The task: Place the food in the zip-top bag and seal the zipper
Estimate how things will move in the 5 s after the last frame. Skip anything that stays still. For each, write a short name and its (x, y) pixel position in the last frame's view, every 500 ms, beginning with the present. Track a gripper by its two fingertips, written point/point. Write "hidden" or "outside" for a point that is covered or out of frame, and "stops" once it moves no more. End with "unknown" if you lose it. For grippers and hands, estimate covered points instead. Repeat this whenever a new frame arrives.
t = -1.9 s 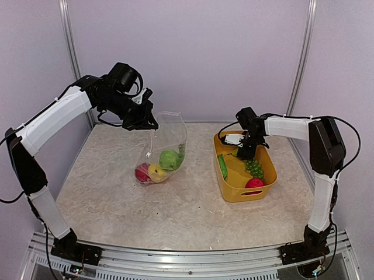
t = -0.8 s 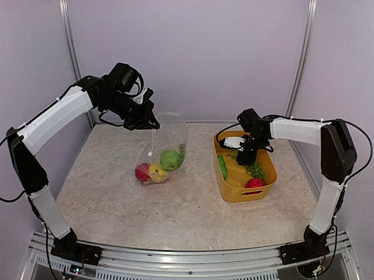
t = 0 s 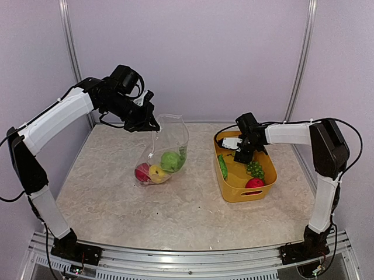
green pear: (240, 155) (245, 156) (246, 155) (247, 155) (248, 156) (247, 155) (247, 154) (247, 154) (248, 155) (249, 153) (236, 122)
robot's right gripper: (238, 161)/(241, 146) (243, 155)/(245, 149) (242, 143)/(245, 135) (245, 157)/(247, 145) (247, 160)/(249, 144) (246, 155)/(248, 146) (247, 136)/(250, 128) (245, 152)/(249, 140) (247, 159)/(252, 144) (248, 156)/(252, 146) (235, 125)/(241, 114)

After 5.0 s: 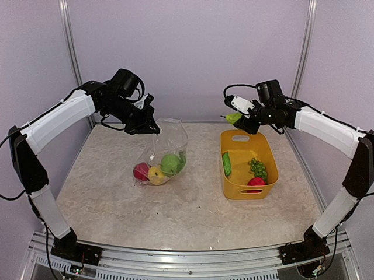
green pear: (235, 119) (197, 109) (174, 127) (171, 142) (168, 139) (167, 154) (159, 151) (160, 152) (161, 153) stops
bright red round fruit: (256, 185) (256, 185) (256, 185) (256, 185) (256, 185) (256, 185) (256, 185) (256, 185) (256, 185) (258, 183) (256, 171)
dark red apple: (141, 172) (141, 172) (141, 171) (140, 171) (142, 176) (151, 184) (139, 172) stops
round green cabbage: (170, 164) (170, 163) (169, 162) (168, 160) (164, 155) (173, 155) (152, 152) (153, 153) (155, 154) (157, 155) (158, 156)
orange carrot with green leaves: (177, 161) (177, 161) (175, 160) (172, 162) (174, 162) (181, 163) (168, 158) (169, 159) (171, 160) stops
robot's left gripper: (159, 132)/(159, 132) (160, 132)/(160, 132) (159, 128)/(159, 128) (153, 125)/(153, 125) (153, 126)/(153, 126) (151, 118)/(151, 118) (152, 124)/(152, 124) (152, 126)/(152, 126) (152, 130)/(152, 130) (152, 133)/(153, 133) (152, 134)/(153, 134)
robot's right gripper: (235, 125)/(241, 114) (195, 107)/(198, 97) (169, 130)/(172, 117) (177, 141)/(177, 126) (169, 147)/(168, 146) (158, 129)/(158, 129) (183, 140)/(181, 123) (245, 148)/(247, 140) (255, 181)/(256, 166) (256, 190)/(255, 174) (255, 185)/(254, 176)

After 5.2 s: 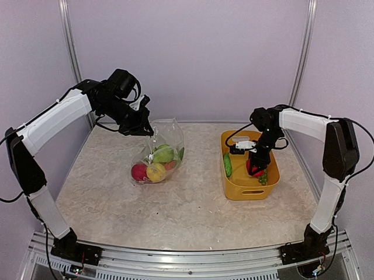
green pear: (163, 155) (163, 154) (161, 153) (160, 153) (158, 153) (156, 157) stops
bright red round fruit: (255, 167) (234, 135) (188, 107) (167, 135) (158, 165) (158, 167) (158, 168) (158, 168) (159, 169) stops
green cucumber: (227, 164) (227, 164) (227, 164) (227, 164) (227, 164) (227, 164) (227, 164) (227, 164) (227, 164) (231, 146) (234, 107)
yellow fruit: (155, 172) (155, 172) (155, 171) (154, 170) (151, 174) (149, 177) stops
round green cabbage: (158, 156) (157, 155) (155, 154) (151, 153) (150, 155) (149, 158) stops
robot's left gripper: (152, 134)/(153, 134) (153, 134)/(153, 134) (154, 129)/(154, 129) (153, 125)/(153, 125) (144, 121)/(144, 121) (145, 127)/(145, 127) (146, 127)/(146, 127) (144, 130)/(144, 130) (144, 132)/(144, 132) (145, 133)/(145, 133) (152, 129)/(152, 129)
robot's right gripper: (251, 173)/(250, 164) (225, 139)/(226, 128) (179, 112)/(180, 100) (160, 135)/(165, 119) (178, 127)/(181, 106) (233, 144)/(240, 137) (230, 146)/(240, 144) (227, 158)/(236, 158) (225, 161)/(234, 162) (227, 161)/(232, 161) (232, 109)/(238, 109)

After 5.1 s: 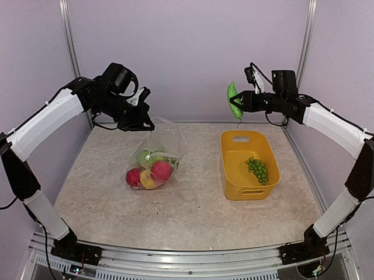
clear zip-top bag: (159, 155) (172, 150) (175, 149) (174, 149) (172, 149) (169, 149) (166, 148) (165, 148) (165, 148) stops
green pear: (157, 159) (172, 154) (177, 151) (176, 150) (175, 151) (174, 151) (171, 149) (169, 150) (170, 154) (171, 155) (172, 156)
bright red round fruit: (161, 171) (177, 165) (182, 161) (181, 159) (176, 159) (170, 157) (169, 157) (171, 160) (171, 164) (172, 166) (173, 167)
green cucumber: (234, 101) (197, 86) (171, 108) (171, 134) (167, 146) (157, 151) (152, 153) (155, 151) (160, 150) (161, 151) (163, 152)
dark red apple: (134, 177) (152, 178) (159, 176) (160, 176) (156, 177) (152, 178) (150, 174) (149, 169) stops
yellow fruit: (149, 179) (166, 176) (173, 173) (173, 173) (169, 173) (165, 174) (162, 171) (161, 169) (160, 171) stops
round green cabbage: (148, 159) (162, 157) (167, 156) (167, 155) (166, 156) (165, 157) (162, 157) (161, 156) (162, 157) stops
orange carrot with green leaves: (169, 167) (184, 161) (188, 157) (188, 157) (187, 160) (185, 162) (182, 162) (180, 161) (180, 164) stops
robot's left gripper: (154, 129)/(154, 129) (163, 121)/(163, 121) (161, 121)/(161, 121) (156, 120)/(156, 120) (156, 123)/(156, 123) (160, 121)/(160, 121) (155, 111)/(155, 111) (153, 119)/(153, 119) (153, 125)/(153, 125) (154, 127)/(154, 127) (154, 129)/(154, 129)
robot's right gripper: (231, 100)/(237, 100) (194, 84)/(198, 83) (167, 108)/(171, 107) (166, 115)/(175, 106) (185, 139)/(184, 123) (175, 138)/(175, 137) (165, 134)/(165, 133) (200, 131)/(201, 113) (246, 138)/(251, 127) (252, 157)/(258, 148) (252, 168)/(258, 157)

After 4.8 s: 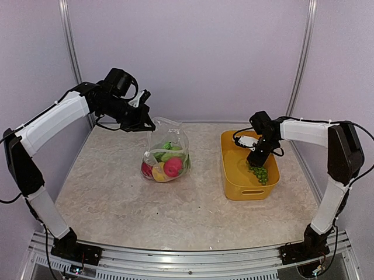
bunch of green grapes: (258, 170) (259, 171) (254, 154) (235, 110) (196, 92) (170, 151) (166, 162) (164, 164) (161, 161) (156, 153) (161, 155)
robot's left gripper: (154, 129)/(154, 129) (154, 131)/(154, 131) (155, 131)/(155, 131) (158, 128)/(158, 128) (161, 127)/(161, 127) (159, 126)/(159, 126) (157, 127)/(157, 127) (158, 127)/(158, 127) (159, 127)/(159, 127) (127, 116)/(137, 113) (135, 138)/(143, 141)
robot's right gripper: (251, 165)/(257, 155) (251, 169)/(255, 162) (246, 146)/(248, 144) (230, 100)/(231, 98) (191, 79)/(191, 77) (168, 118)/(171, 111) (180, 142)/(179, 126) (170, 172)/(168, 156) (159, 154)/(159, 154) (167, 136)/(167, 136) (166, 136)/(166, 136)

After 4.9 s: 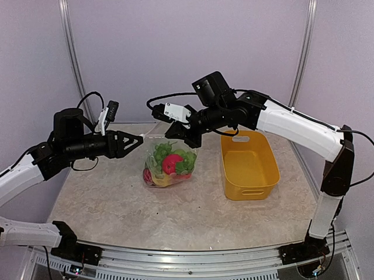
clear zip-top bag: (169, 154) (169, 152) (170, 149) (171, 150) (172, 151) (172, 151) (172, 152) (169, 159) (171, 163) stops
green pear: (174, 156) (174, 156) (173, 155) (173, 156) (174, 158) (173, 159) (172, 161) (167, 167) (168, 172) (168, 175) (168, 175)
bright red round fruit: (172, 164) (170, 163) (170, 159) (170, 160) (171, 163) (171, 163) (172, 163) (175, 163) (174, 171) (173, 177) (173, 177)
green cucumber: (157, 156) (155, 156) (156, 155) (157, 156) (157, 158) (157, 158) (155, 162) (147, 175) (147, 177) stops
bunch of green grapes: (161, 155) (159, 155) (160, 152) (160, 154) (161, 156) (161, 156) (160, 159) (158, 166) (157, 171) (156, 174) (156, 174)
dark red apple: (151, 176) (150, 175) (150, 174) (151, 175) (151, 177) (151, 177) (150, 181) (152, 194) (148, 197) (145, 199) (145, 198)
yellow fruit: (162, 177) (160, 176) (158, 173) (159, 175) (159, 177) (159, 177) (160, 180) (166, 185) (162, 192) (160, 196) (160, 196)
orange carrot with green leaves: (183, 171) (181, 171) (181, 169) (181, 171) (181, 173) (181, 174) (183, 174) (186, 170) (185, 180) (184, 187) (184, 187)
robot's left gripper: (133, 138)/(142, 139) (139, 134)/(145, 138) (146, 134)/(148, 137) (144, 128)/(148, 131) (150, 133)/(151, 136) (151, 130)/(152, 132) (150, 129)/(150, 129) (157, 132)/(157, 132) (156, 141)/(156, 141) (154, 141)/(155, 142) (155, 137)/(157, 140)
robot's right gripper: (167, 136)/(167, 136) (165, 136)/(165, 135) (165, 131)/(165, 131) (165, 130)/(165, 130) (165, 132)/(165, 131) (166, 132)/(166, 131) (169, 129)/(169, 128) (166, 125)/(167, 114) (154, 142)/(154, 132) (153, 136)/(153, 134) (153, 135)/(153, 134)

